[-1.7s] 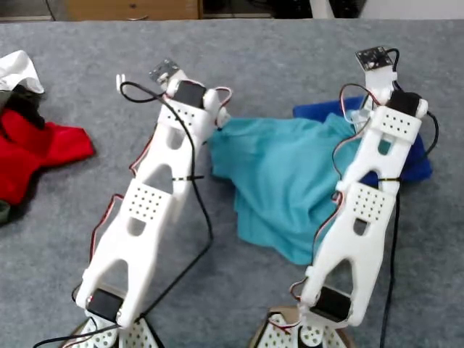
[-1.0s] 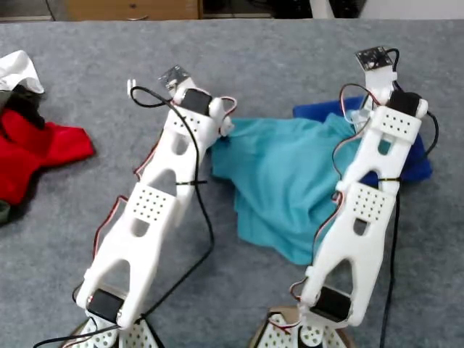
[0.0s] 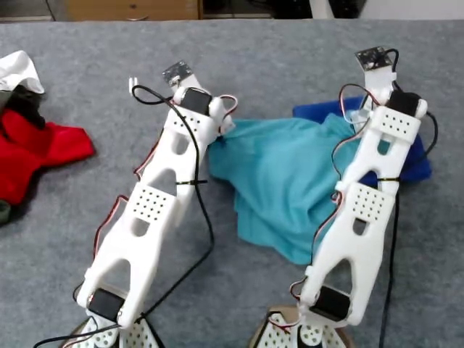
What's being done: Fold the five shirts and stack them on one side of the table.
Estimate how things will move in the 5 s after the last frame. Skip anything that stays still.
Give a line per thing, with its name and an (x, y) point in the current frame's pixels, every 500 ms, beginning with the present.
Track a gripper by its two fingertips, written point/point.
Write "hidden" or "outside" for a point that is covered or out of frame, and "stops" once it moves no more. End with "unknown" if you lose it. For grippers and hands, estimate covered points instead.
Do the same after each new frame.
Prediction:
teal printed T-shirt: (293, 181) (292, 180) (284, 171) (275, 169) stops
left gripper: (221, 139)/(216, 142) (219, 131)/(214, 134) (203, 104)/(199, 107) (190, 108)/(184, 113) (191, 113)/(176, 126) (196, 115)/(179, 131) (198, 120)/(183, 135) (193, 124)/(184, 133) (195, 122)/(182, 136) (192, 126)/(184, 134) (189, 122)/(181, 128)

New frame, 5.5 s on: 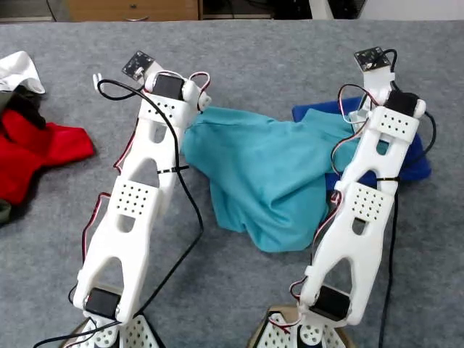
teal printed T-shirt: (274, 170) (274, 170) (274, 170) (274, 170) (274, 170) (274, 170) (271, 155) (255, 131) (236, 107) (246, 151) (257, 159)
left gripper: (199, 114)/(183, 130) (196, 122)/(182, 138) (193, 125)/(181, 138) (190, 128)/(182, 136) (187, 130)/(182, 135) (185, 124)/(181, 128) (179, 87)/(174, 91) (119, 51)/(113, 53) (45, 17)/(38, 17) (14, 128)/(11, 132) outside
right gripper: (360, 133)/(365, 135) (360, 133)/(365, 135) (360, 133)/(365, 135) (360, 133)/(365, 135) (360, 133)/(365, 135) (360, 133)/(365, 135) (372, 95)/(377, 97) (400, 48)/(408, 48) (432, 0)/(444, 0) (451, 6)/(458, 8) (448, 6)/(457, 8)

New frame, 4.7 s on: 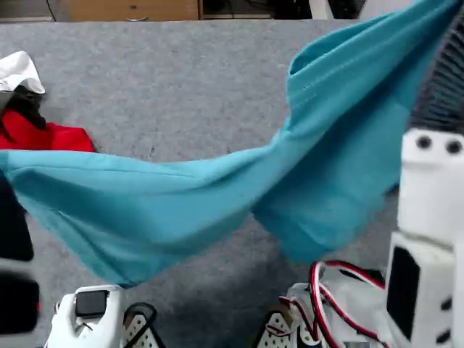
teal printed T-shirt: (250, 168) (261, 154) (267, 143) (226, 169) (189, 154) (180, 134) (183, 144) (186, 160) (188, 165) (185, 171) (184, 173)
left gripper: (1, 173)/(0, 178) outside outside outside (22, 87)/(16, 86) (40, 73)/(34, 73) (63, 87)/(57, 89) (79, 127)/(74, 130) (88, 163)/(83, 166) (87, 173)/(82, 177) (84, 188)/(78, 191)
right gripper: (458, 9)/(463, 12) (441, 4)/(452, 5) (423, 0)/(439, 0) (371, 0)/(408, 0) (292, 0)/(316, 0) (249, 3)/(256, 2) (251, 30)/(257, 28) (261, 68)/(266, 65) (261, 83)/(266, 80) (258, 111)/(264, 108) (264, 146)/(269, 144)

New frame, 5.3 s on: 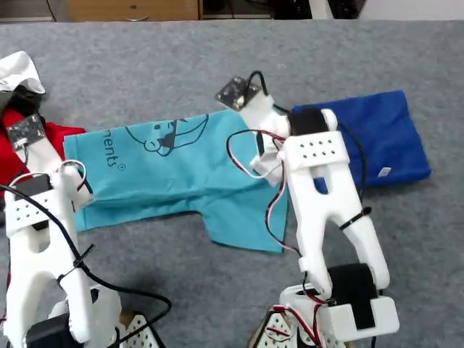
left gripper: (87, 199)/(82, 202) (85, 198)/(80, 202) (78, 207)/(73, 210) (85, 215)/(80, 217) (95, 209)/(77, 220) (67, 189)/(49, 203) (81, 184)/(64, 199) (95, 179)/(78, 195) (101, 177)/(84, 193) stops
right gripper: (265, 173)/(270, 170) (271, 189)/(276, 186) (273, 202)/(278, 200) (273, 210)/(278, 207) (273, 210)/(280, 206) (261, 202)/(278, 191) (240, 209)/(257, 196) (220, 217)/(236, 201) (216, 238)/(231, 217) (240, 231)/(250, 212) (250, 233)/(258, 215)

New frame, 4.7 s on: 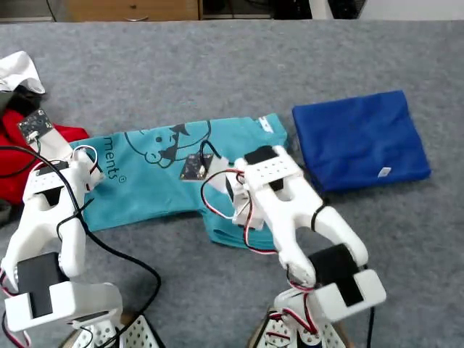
right gripper: (249, 228)/(258, 210) (250, 236)/(258, 218) (252, 240)/(260, 222) (256, 238)/(263, 220) (258, 239)/(265, 221) (258, 242)/(264, 225) (259, 244)/(264, 226) (261, 248)/(265, 230) (260, 253)/(263, 235) (258, 258)/(261, 241) (255, 255)/(258, 239)

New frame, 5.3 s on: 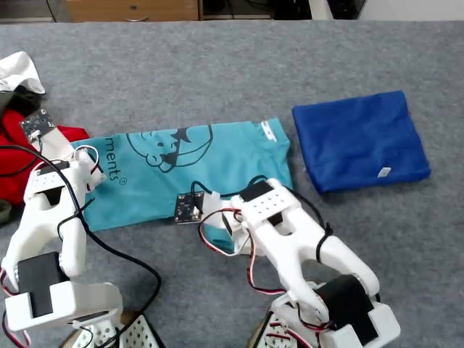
right gripper: (251, 250)/(254, 235) (250, 248)/(252, 242) (253, 210)/(254, 204) (249, 179)/(250, 173) (249, 187)/(250, 181) (255, 218)/(255, 213) (258, 247)/(258, 241) (253, 258)/(252, 251) (251, 247)/(251, 241) (247, 221)/(247, 216) (245, 206)/(245, 200)

